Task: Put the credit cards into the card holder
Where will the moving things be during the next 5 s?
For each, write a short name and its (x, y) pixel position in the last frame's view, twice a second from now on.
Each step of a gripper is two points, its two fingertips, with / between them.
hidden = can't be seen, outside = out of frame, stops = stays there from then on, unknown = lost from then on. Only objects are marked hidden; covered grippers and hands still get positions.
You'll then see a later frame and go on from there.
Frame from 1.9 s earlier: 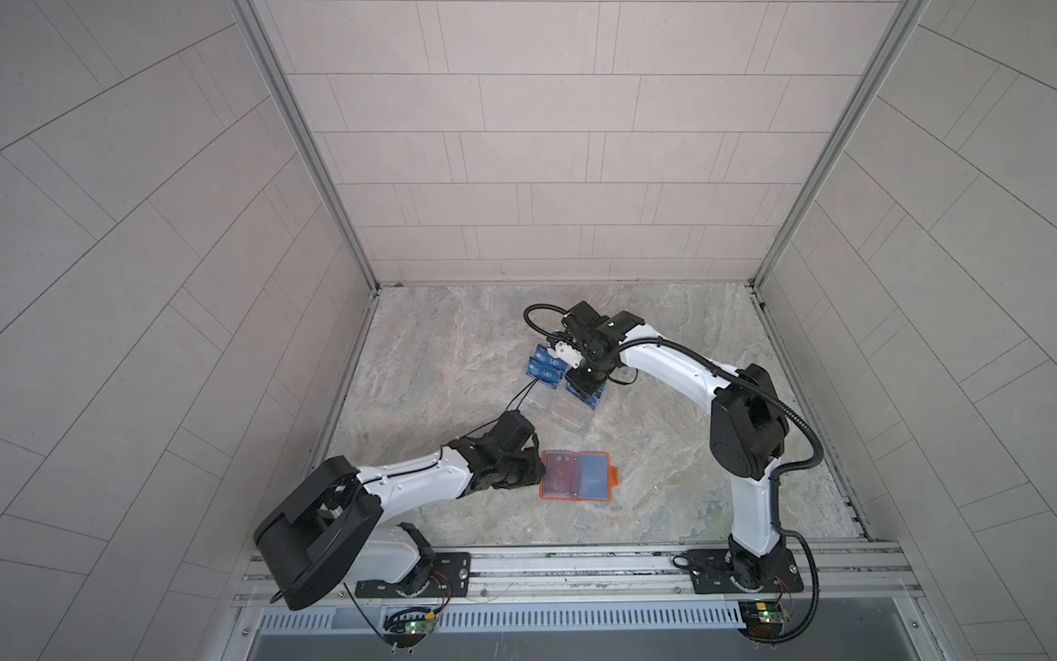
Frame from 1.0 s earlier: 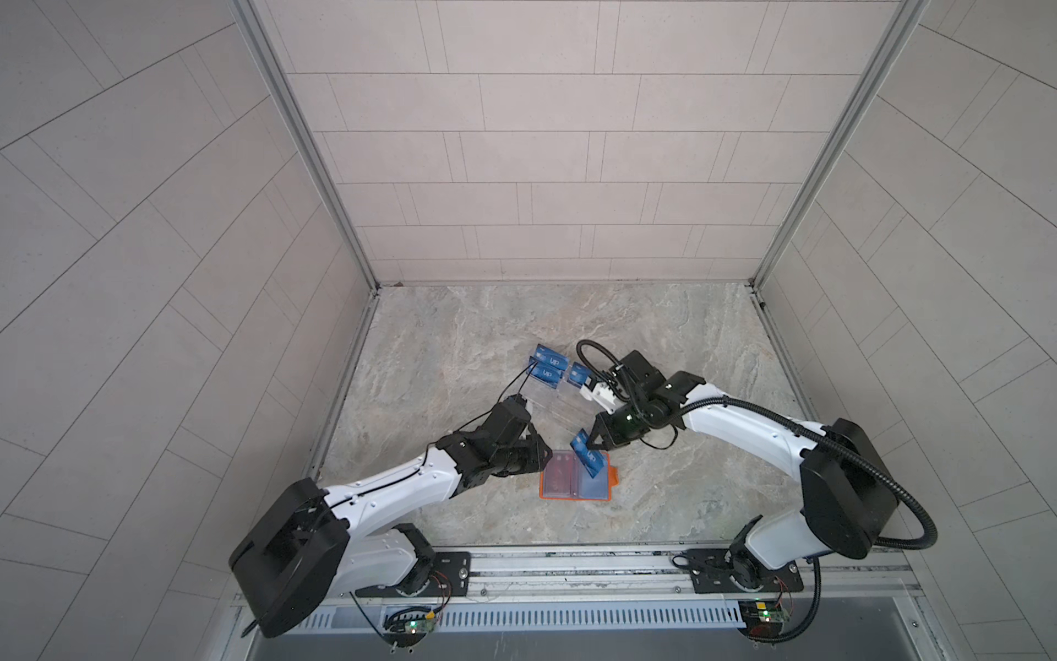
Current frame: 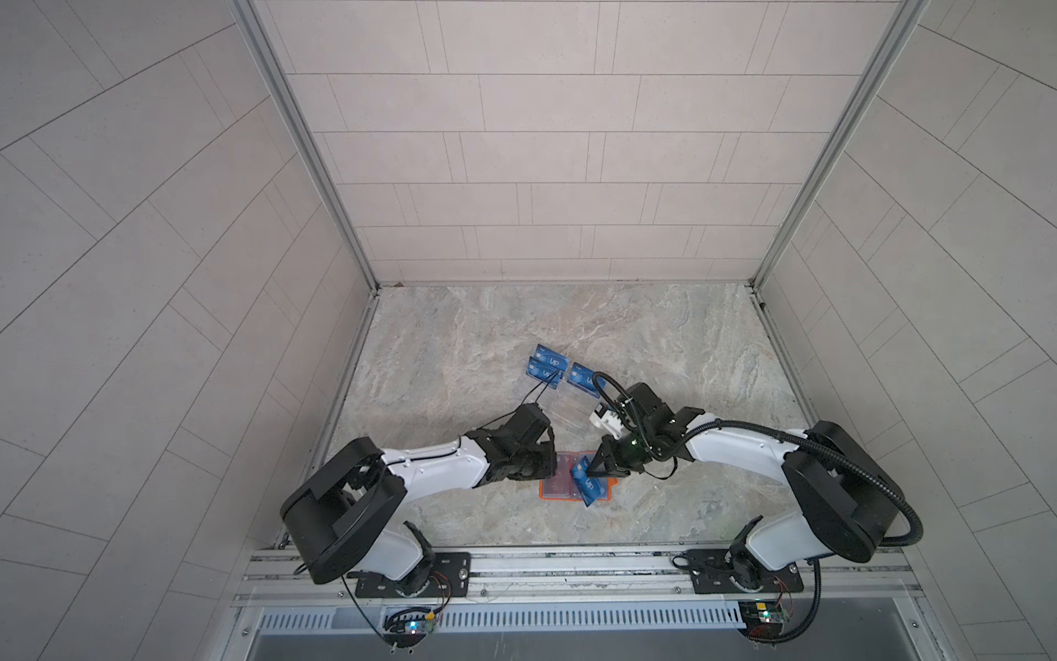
blue credit card: (586, 481) (585, 481) (584, 481) (582, 480) (577, 476) (574, 475) (573, 477) (572, 478) (568, 482) stops
right gripper: (588, 469)/(593, 474) (587, 469)/(592, 474) (587, 468)/(592, 474) (585, 467)/(590, 473) (581, 464)/(586, 470) (579, 465)/(584, 472) (577, 468)/(582, 475) (574, 471)/(579, 478) (569, 476)/(575, 483) (563, 481)/(570, 487) (563, 484)/(569, 492)

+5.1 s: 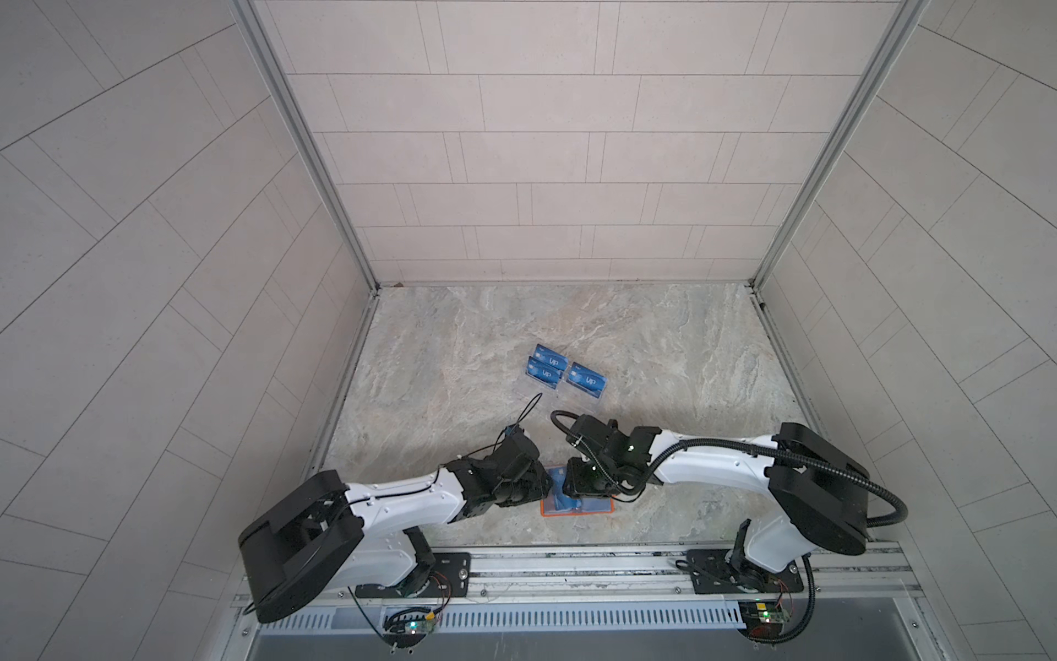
right gripper: (563, 486)/(570, 494) (557, 492)/(566, 501) (563, 491)/(571, 499) (561, 491)/(570, 499) (559, 491)/(568, 499) (568, 489)/(577, 496) (581, 486)/(587, 493) stops

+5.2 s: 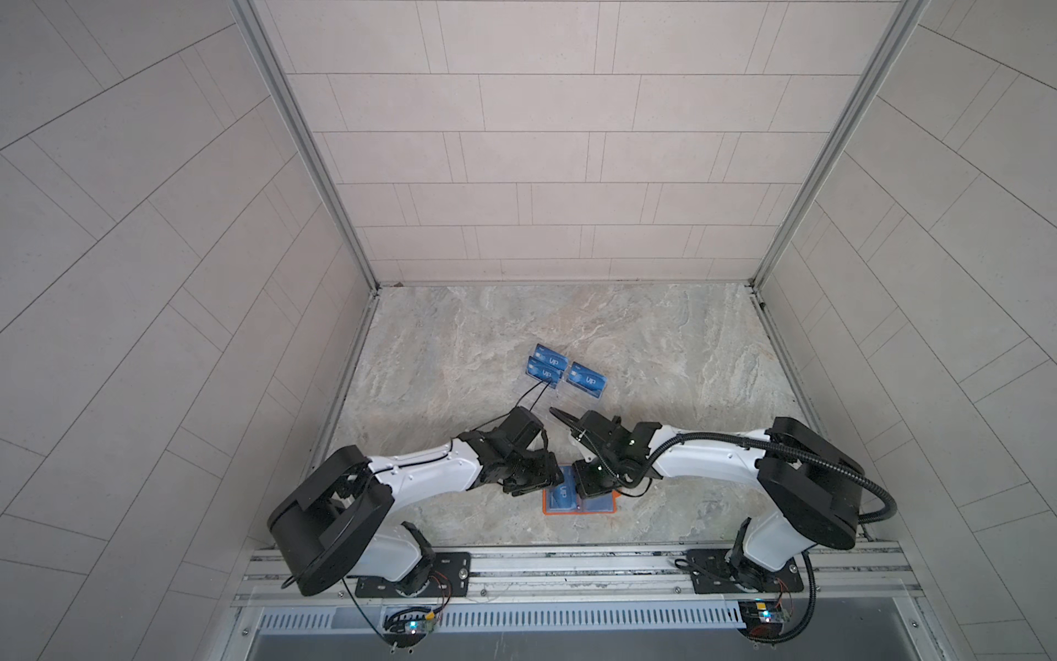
right gripper: (576, 491)/(585, 497) (578, 488)/(586, 496) (595, 487)/(603, 496) (589, 481)/(597, 490) (587, 481)/(595, 489) (586, 482)/(594, 489) (586, 482)/(594, 489) (593, 481)/(600, 488) (602, 479)/(609, 487) stops

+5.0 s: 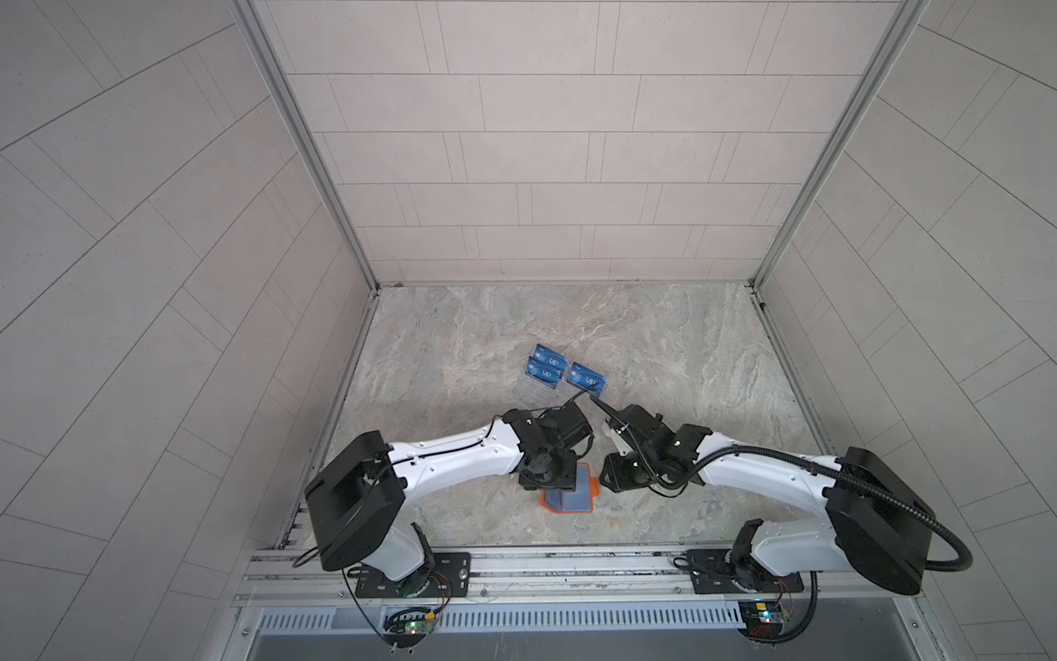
right gripper: (601, 479)/(613, 491) (601, 473)/(614, 484) (600, 464)/(613, 474) (589, 462)/(598, 469) (593, 469)/(600, 476) (593, 469)/(600, 476) (592, 471)/(599, 478) (591, 477)/(598, 483) stops

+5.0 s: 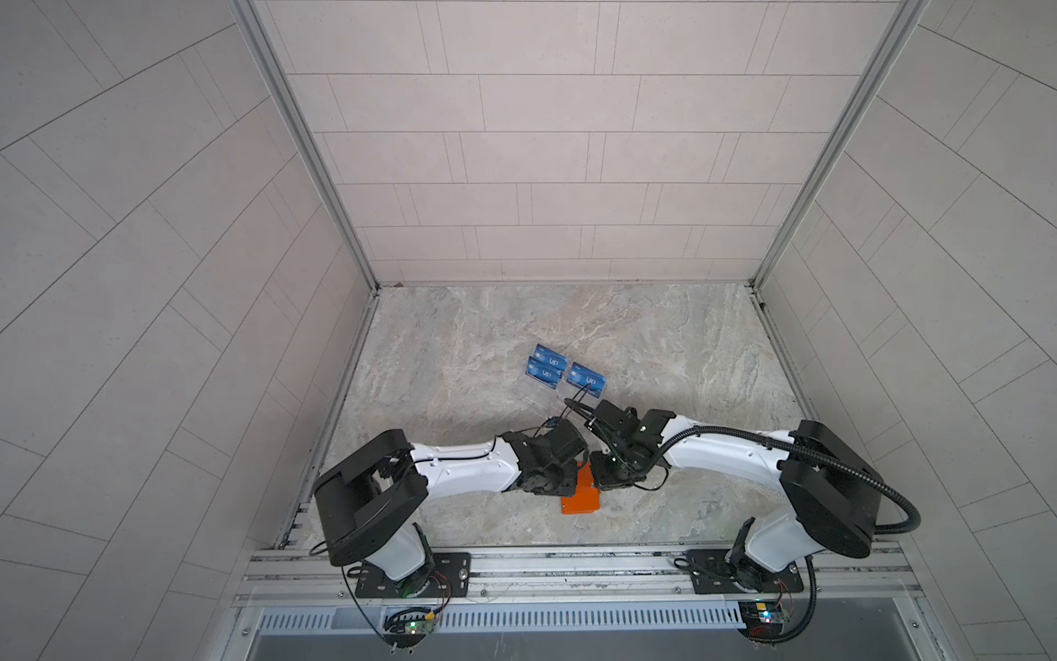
left gripper: (566, 494)/(573, 489) (566, 494)/(573, 489) (566, 494)/(573, 489) (566, 494)/(573, 489) (566, 494)/(573, 489) (566, 494)/(573, 489) (566, 494)/(573, 489) (566, 494)/(573, 489) (564, 489)/(568, 481) (537, 452)/(536, 428) (483, 404)/(490, 373)
right gripper: (595, 483)/(601, 489) (596, 481)/(603, 488) (595, 481)/(601, 487) (593, 482)/(599, 487) (591, 483)/(597, 487) (589, 483)/(596, 487) (588, 483)/(595, 488) (588, 484)/(595, 489) (582, 476)/(590, 483) (592, 421)/(602, 440) (628, 364)/(646, 389)

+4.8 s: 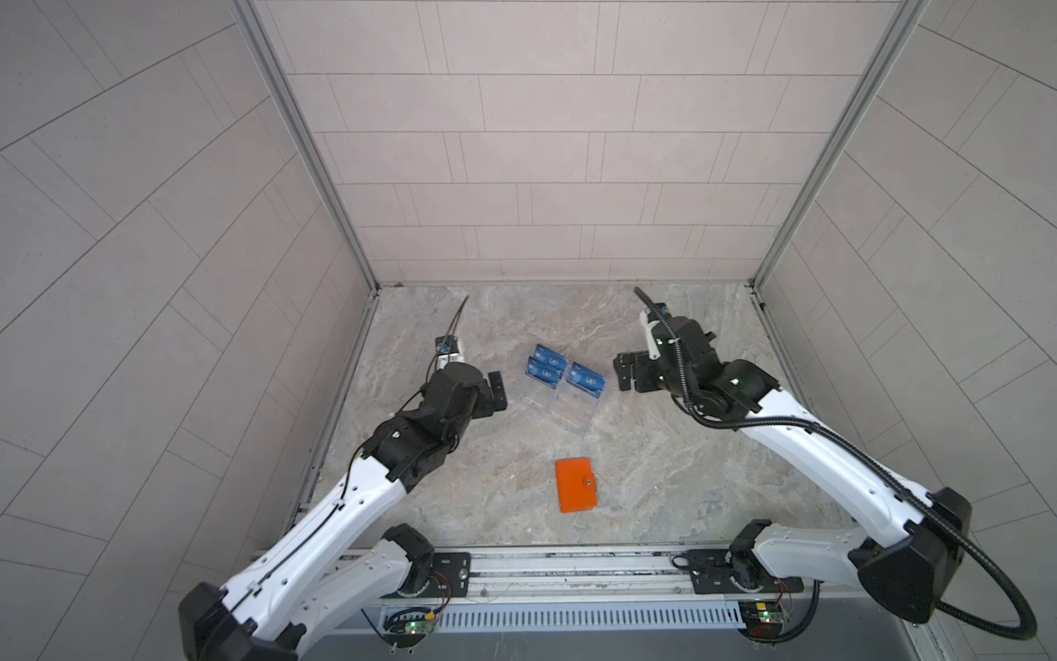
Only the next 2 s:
left gripper: (502, 408)/(497, 373) (455, 397)/(478, 371) (408, 386)/(460, 369) (398, 381)/(455, 365) (398, 378)/(454, 362)
right gripper: (616, 359)/(623, 388) (647, 371)/(680, 391) (678, 384)/(738, 393) (682, 383)/(749, 391) (680, 380)/(748, 390)

